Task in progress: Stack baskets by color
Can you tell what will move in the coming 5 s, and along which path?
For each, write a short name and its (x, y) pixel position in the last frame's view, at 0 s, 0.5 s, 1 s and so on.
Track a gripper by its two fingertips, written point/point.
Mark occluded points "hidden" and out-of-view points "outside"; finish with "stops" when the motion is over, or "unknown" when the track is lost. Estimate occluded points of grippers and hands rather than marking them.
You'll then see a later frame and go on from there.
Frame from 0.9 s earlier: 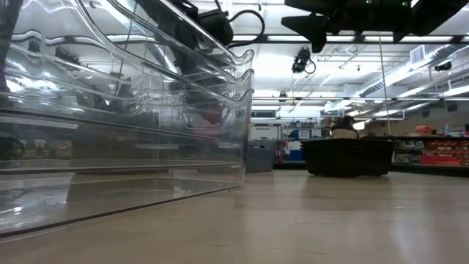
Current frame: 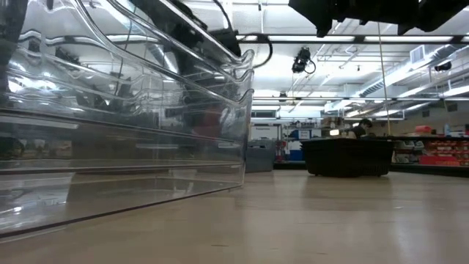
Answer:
gray plastic basket: (236, 156) (221, 138) (207, 120) (192, 101) (149, 98) (123, 119) (115, 139) (114, 145) stops
robot's left gripper: (218, 138)/(210, 144) (212, 151)/(207, 155) (222, 129)/(221, 129) (181, 78)/(181, 79) (127, 76)/(127, 76) (98, 99)/(98, 99) (89, 100)/(88, 99) (111, 96)/(100, 93) outside outside (126, 23)/(118, 15)
robot's right gripper: outside/(287, 1) outside/(286, 3) outside/(286, 2) outside/(287, 0) outside/(287, 0) outside/(286, 1) outside/(286, 1) outside/(286, 4) outside (315, 1)/(306, 18) (337, 27)/(328, 44)

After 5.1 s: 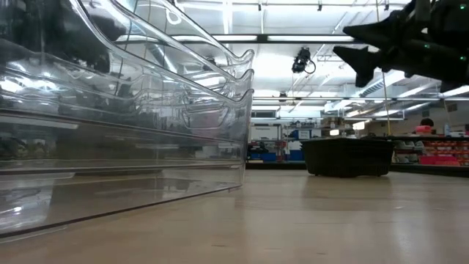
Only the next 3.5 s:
robot's left gripper: (124, 31)/(116, 25) (110, 32)/(110, 31) (104, 35)/(104, 35) stops
robot's right gripper: (341, 31)/(331, 49) (345, 31)/(334, 47) (334, 65)/(330, 79) (335, 52)/(330, 67) stops

